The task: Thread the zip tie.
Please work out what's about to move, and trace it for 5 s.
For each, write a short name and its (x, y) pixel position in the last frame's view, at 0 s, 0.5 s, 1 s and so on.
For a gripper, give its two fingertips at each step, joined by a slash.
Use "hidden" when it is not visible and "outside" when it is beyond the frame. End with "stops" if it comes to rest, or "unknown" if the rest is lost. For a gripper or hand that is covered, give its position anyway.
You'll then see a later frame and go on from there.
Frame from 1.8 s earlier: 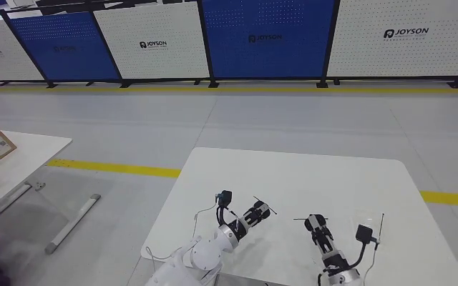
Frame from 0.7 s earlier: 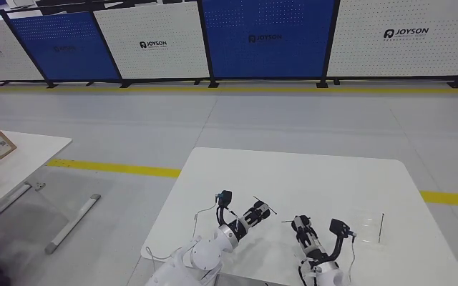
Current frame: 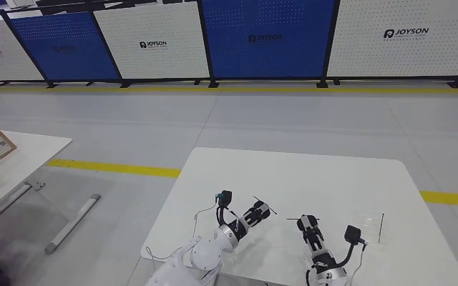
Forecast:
black zip tie: (303, 219) (302, 217) (295, 216) (296, 215) (295, 214) stops
robot's right gripper: (302, 214)/(302, 215) (302, 213)/(302, 213) (293, 213)/(293, 213) stops

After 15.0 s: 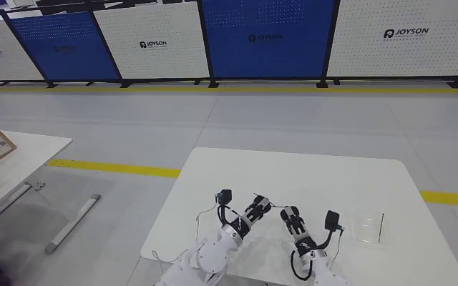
black zip tie: (265, 199) (263, 197) (260, 189) (256, 184) (255, 182) (256, 184) (260, 187) (262, 189) (264, 190) (266, 193) (268, 196)
black zip tie: (283, 207) (283, 205) (282, 193) (277, 185) (275, 181) (276, 182) (280, 185) (282, 188) (284, 191) (286, 195) (288, 199)
robot's left gripper: (269, 197)/(269, 197) (266, 194)/(266, 194) (262, 186)/(262, 186) (255, 178)/(255, 178) (256, 179)/(256, 179) (257, 181)/(257, 181) (260, 184)/(260, 183) (263, 186)/(263, 186) (265, 187)/(265, 187) (267, 191)/(267, 190) (269, 194)/(269, 193)
robot's right gripper: (285, 206)/(285, 206) (283, 203)/(284, 208) (287, 202)/(289, 219) (283, 201)/(302, 213) (282, 202)/(308, 214) (274, 203)/(308, 206) (270, 207)/(304, 206) (268, 207)/(300, 205) (268, 202)/(289, 200) (269, 200)/(287, 199) (271, 199)/(282, 198)

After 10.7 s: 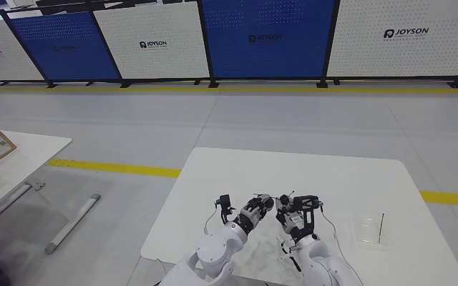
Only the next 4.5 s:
black zip tie: (268, 196) (267, 195) (263, 190) (256, 184) stops
black zip tie: (286, 198) (285, 196) (282, 189) (275, 180) stops
robot's left gripper: (269, 193)/(269, 193) (269, 192)/(269, 192) (267, 190)/(267, 190) (259, 182)/(259, 182) (252, 179)/(252, 178) (254, 181)/(254, 181) (255, 182)/(255, 182) (255, 180)/(255, 180) (256, 184)/(256, 184) (257, 183)/(257, 183)
robot's right gripper: (275, 197)/(280, 197) (277, 198)/(278, 198) (277, 199)/(277, 198) (268, 203)/(298, 202) (276, 205)/(306, 205) (277, 205)/(299, 206) (281, 202)/(295, 206) (275, 203)/(297, 204) (268, 208)/(296, 202) (269, 202)/(301, 197)

